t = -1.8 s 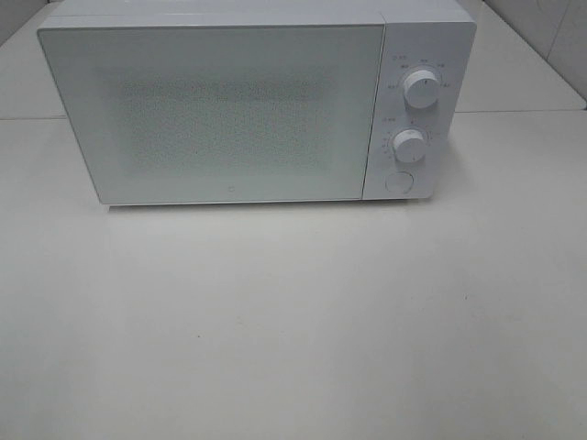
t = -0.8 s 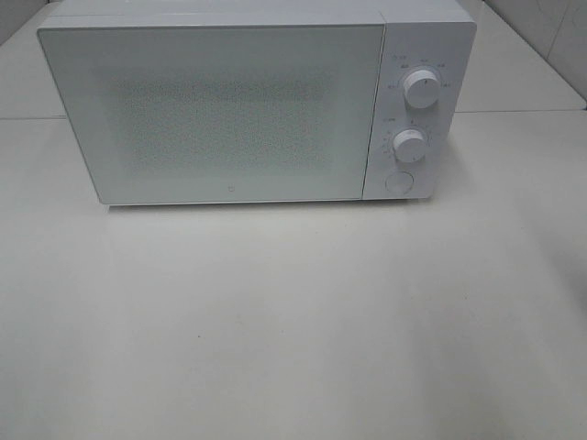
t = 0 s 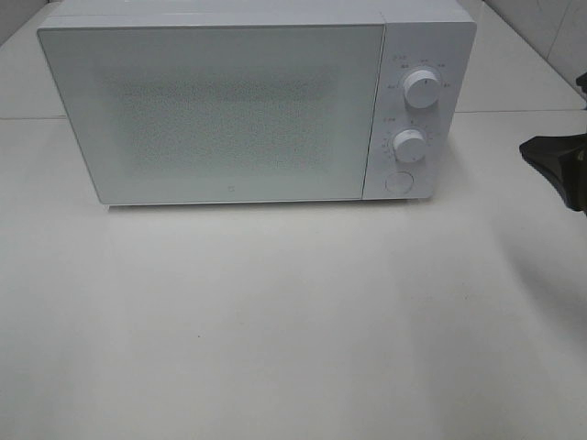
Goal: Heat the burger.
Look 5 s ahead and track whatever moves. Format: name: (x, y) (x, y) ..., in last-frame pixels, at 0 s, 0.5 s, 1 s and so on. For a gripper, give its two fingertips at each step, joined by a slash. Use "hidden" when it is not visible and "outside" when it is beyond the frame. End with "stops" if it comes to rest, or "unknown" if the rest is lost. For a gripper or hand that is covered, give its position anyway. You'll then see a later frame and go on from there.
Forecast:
white microwave door: (222, 115) (222, 115) (222, 115) (222, 115) (222, 115) (222, 115) (222, 115) (222, 115) (223, 122) (187, 172) (149, 197)
black robot gripper: (521, 145)/(522, 150) (476, 179)/(477, 185) (436, 214)/(437, 221) (416, 191)/(417, 197) (405, 181)/(406, 188) (402, 180)/(403, 186) (399, 179)/(399, 185) stops

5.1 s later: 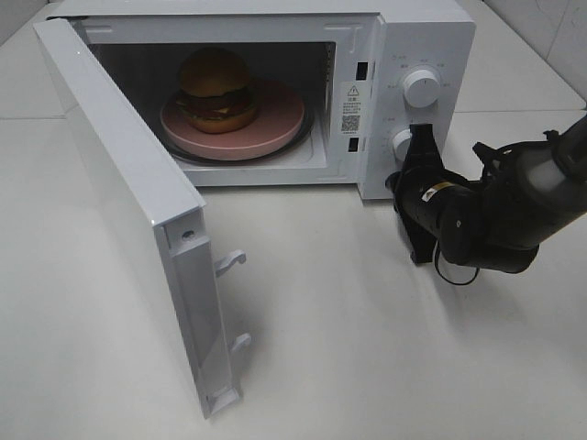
black robot gripper: (396, 177)/(396, 182) (411, 166)/(411, 172) (423, 172)/(424, 179) (436, 163)/(437, 169) (453, 178)/(452, 189) (471, 192)/(468, 209) (476, 204)/(474, 213) (482, 202)/(483, 213) (484, 168)/(487, 220) (486, 128)/(488, 228) (398, 110)/(420, 231)

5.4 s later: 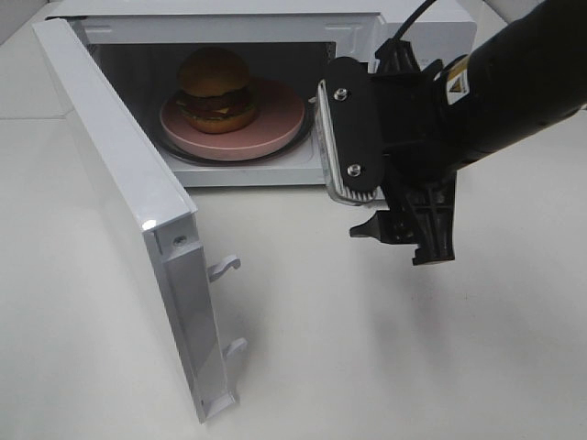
pink plate: (232, 118) (232, 118) (232, 118) (232, 118) (232, 118) (232, 118) (232, 118) (236, 118) (243, 117) (250, 118) (252, 129)
burger: (216, 91) (216, 91) (216, 91) (216, 91) (216, 91) (216, 91) (216, 91) (219, 90) (225, 89) (232, 89) (231, 99)
black robot gripper: (310, 101)/(350, 232) (264, 86)/(308, 198) (236, 82)/(271, 182) (228, 89)/(254, 179) (227, 93)/(249, 177) (225, 94)/(243, 167) (225, 108)/(240, 168) (230, 124)/(241, 168) (237, 134)/(242, 162) (244, 143)/(246, 158) (246, 154)/(248, 169)

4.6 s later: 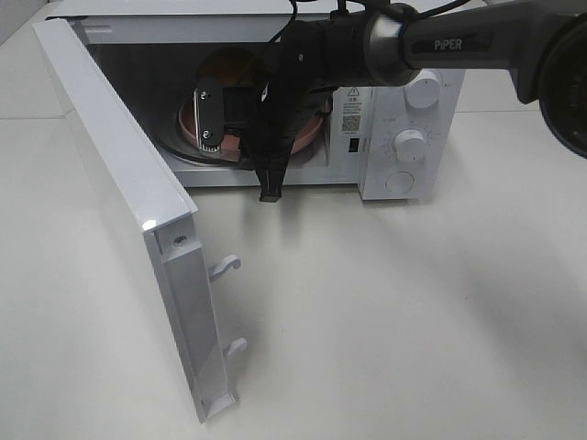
pink plate: (252, 119) (251, 132) (235, 150) (246, 163) (274, 189) (303, 213) (358, 244) (421, 261) (480, 259) (539, 247) (582, 231)
burger: (234, 91) (230, 102) (209, 119) (214, 132) (244, 158) (273, 181) (321, 205) (385, 210) (449, 203) (514, 190) (574, 182)
black robot gripper: (246, 145)/(248, 159) (246, 157)/(248, 172) (235, 173)/(237, 188) (250, 187)/(252, 202) (289, 212)/(292, 227) (329, 237)/(331, 252) (402, 268)/(404, 284) (477, 285)/(478, 302) (523, 285)/(525, 302) outside outside

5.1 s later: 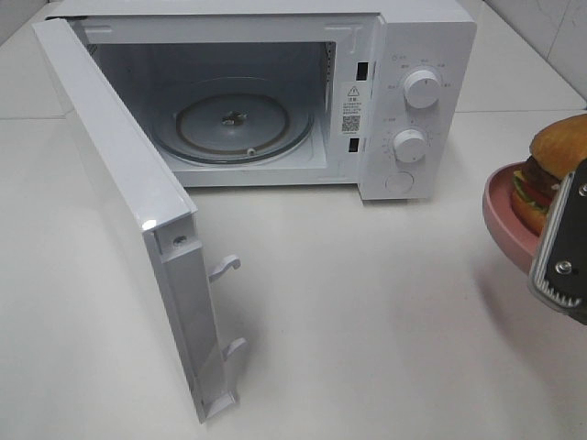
pink plate: (585, 229) (585, 211) (585, 253) hidden hidden hidden hidden hidden hidden hidden hidden
black robot gripper: outside outside (585, 279)/(585, 291) (585, 265)/(585, 277) (585, 243)/(585, 256) (585, 230)/(585, 243) (585, 248)/(585, 261) (585, 275)/(585, 291) (585, 287)/(582, 315) (585, 272)/(567, 316) (579, 246)/(539, 268)

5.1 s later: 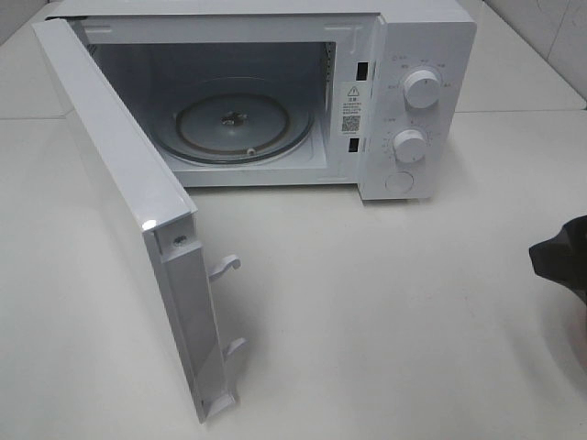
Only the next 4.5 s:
black robot gripper: (578, 240)/(533, 258) (585, 264)/(557, 279) outside outside outside outside outside outside outside outside

